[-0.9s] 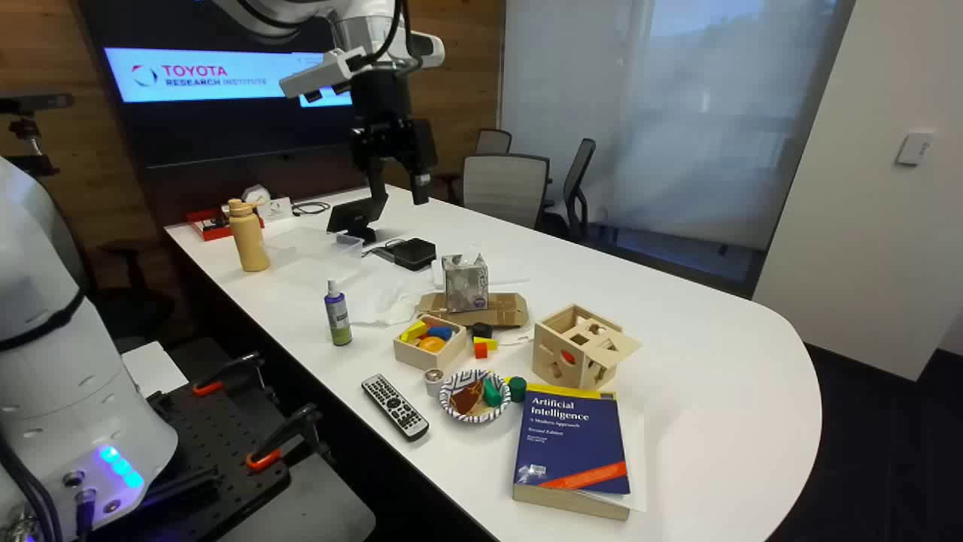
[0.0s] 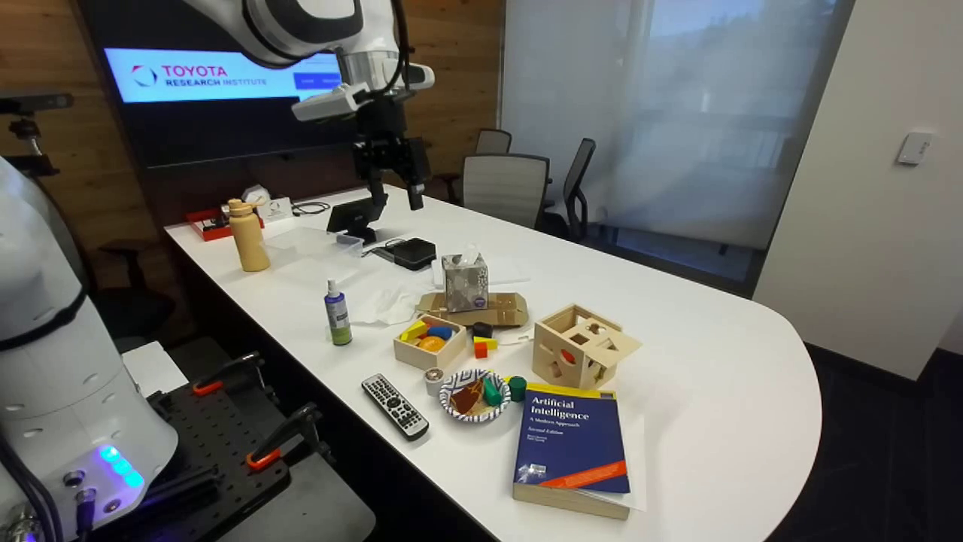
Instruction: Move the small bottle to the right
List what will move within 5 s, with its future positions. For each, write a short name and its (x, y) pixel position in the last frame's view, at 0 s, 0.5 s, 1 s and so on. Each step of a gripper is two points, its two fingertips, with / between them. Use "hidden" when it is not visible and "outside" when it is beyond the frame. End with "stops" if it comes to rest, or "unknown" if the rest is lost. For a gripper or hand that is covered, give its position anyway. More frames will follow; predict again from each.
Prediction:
small purple and green spray bottle: (337, 315) (337, 315) (337, 315) (337, 315) (337, 315) (336, 318) (336, 318) (336, 318) (336, 319) (344, 318) (385, 298)
gripper: (418, 208)/(383, 207) (392, 243)/(364, 237) (377, 269)/(352, 259) (360, 280)/(338, 269) (337, 288)/(324, 274) (339, 294)/(335, 280) (336, 297)/(334, 285) (334, 298)/(332, 287) (333, 299)/(333, 294) (339, 299)/(338, 294) (380, 277)/(378, 273)

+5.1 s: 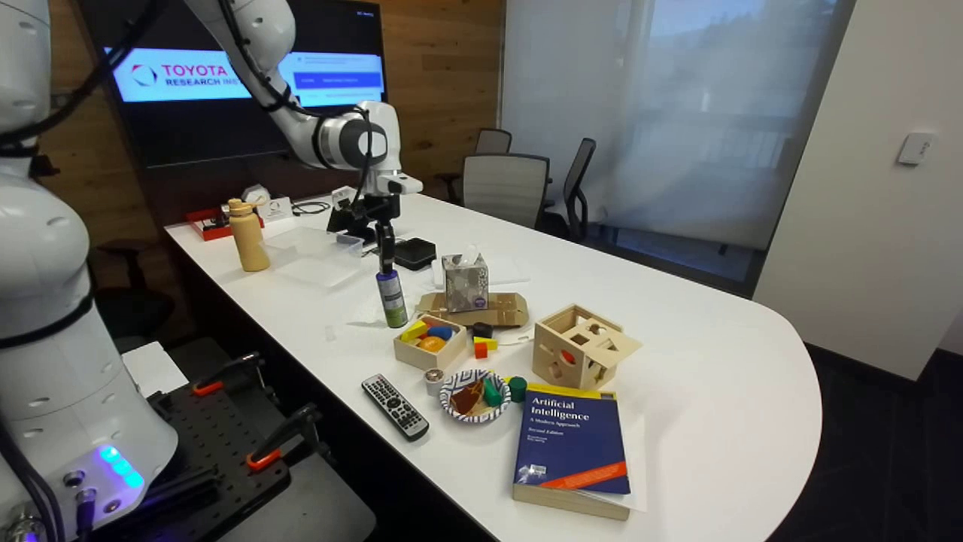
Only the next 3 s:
small purple and green spray bottle: (391, 295) (445, 284) (465, 301) (484, 320) (494, 333) stops
gripper: (388, 273)/(386, 269) (444, 257)/(441, 253) (474, 273)/(471, 268) (487, 294)/(484, 289) (497, 311)/(493, 306) stops

